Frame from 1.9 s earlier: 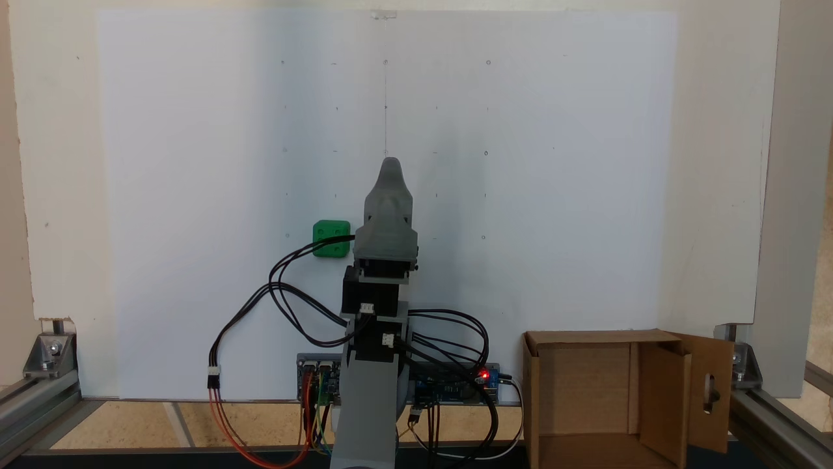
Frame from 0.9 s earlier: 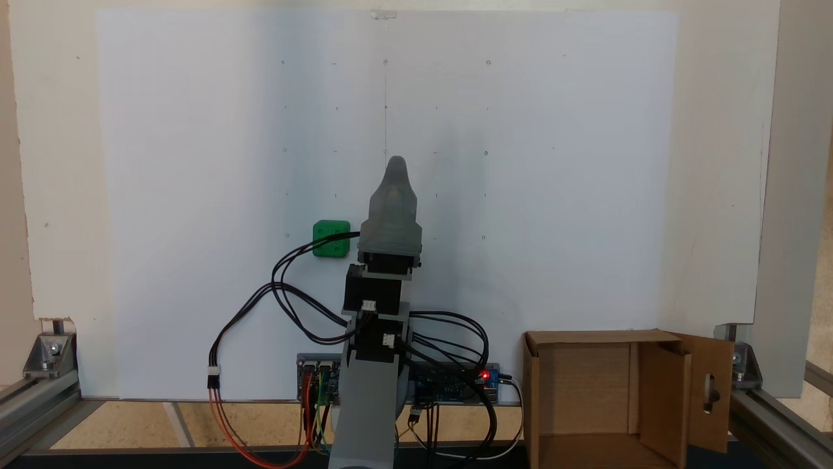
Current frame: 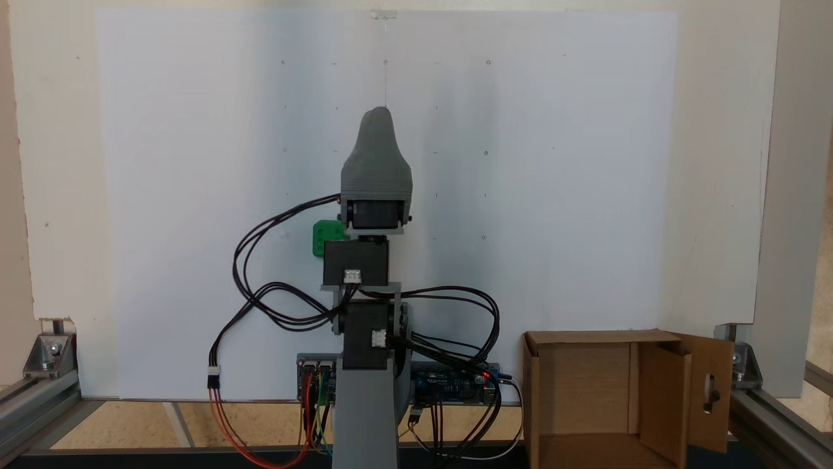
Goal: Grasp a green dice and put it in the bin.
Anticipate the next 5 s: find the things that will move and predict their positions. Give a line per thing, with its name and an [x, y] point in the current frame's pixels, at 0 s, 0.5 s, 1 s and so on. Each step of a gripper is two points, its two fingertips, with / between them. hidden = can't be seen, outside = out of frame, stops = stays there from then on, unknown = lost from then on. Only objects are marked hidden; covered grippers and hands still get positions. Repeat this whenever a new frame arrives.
gripper: [373, 118]/[365, 120] [351, 155]/[345, 198] [319, 204]/[320, 254] [315, 198]/[319, 250] [303, 195]/[303, 247] [320, 214]/[318, 264] [316, 214]/[316, 264] [320, 212]/[319, 260] [325, 209]/[322, 257] [330, 206]/[327, 253] [332, 208]/[329, 251]

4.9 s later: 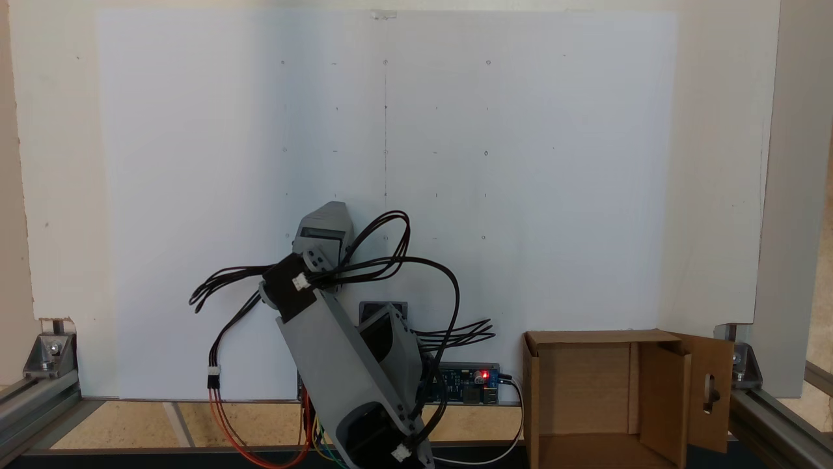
green dice: hidden hidden hidden hidden [528, 317] [583, 340] [623, 362] [605, 374] stops
gripper: [331, 207]/[328, 252] [329, 222]/[327, 245] [308, 205]/[303, 231] [421, 183]/[402, 204] [572, 307]/[543, 314] [644, 390]/[615, 390] [683, 407]/[623, 405] [708, 233]/[638, 241] [410, 131]/[400, 172] [393, 118]/[389, 149] [369, 137]/[370, 153]

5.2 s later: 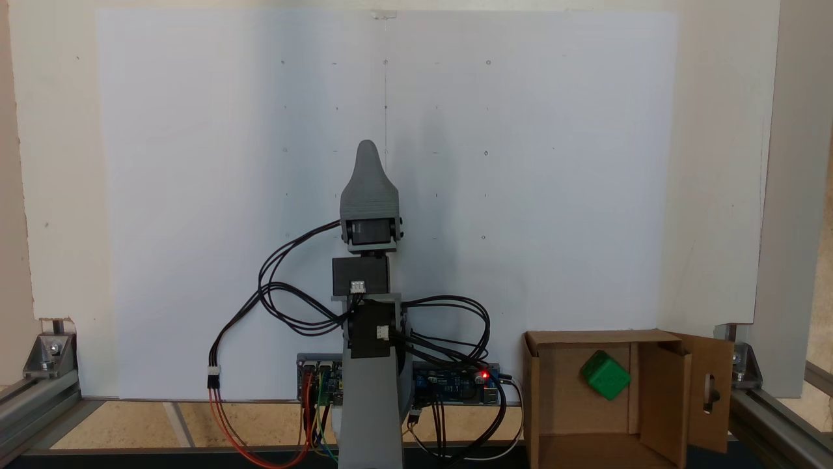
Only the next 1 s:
gripper: [359, 148]/[361, 153] [352, 189]/[360, 173] [353, 191]/[361, 176]

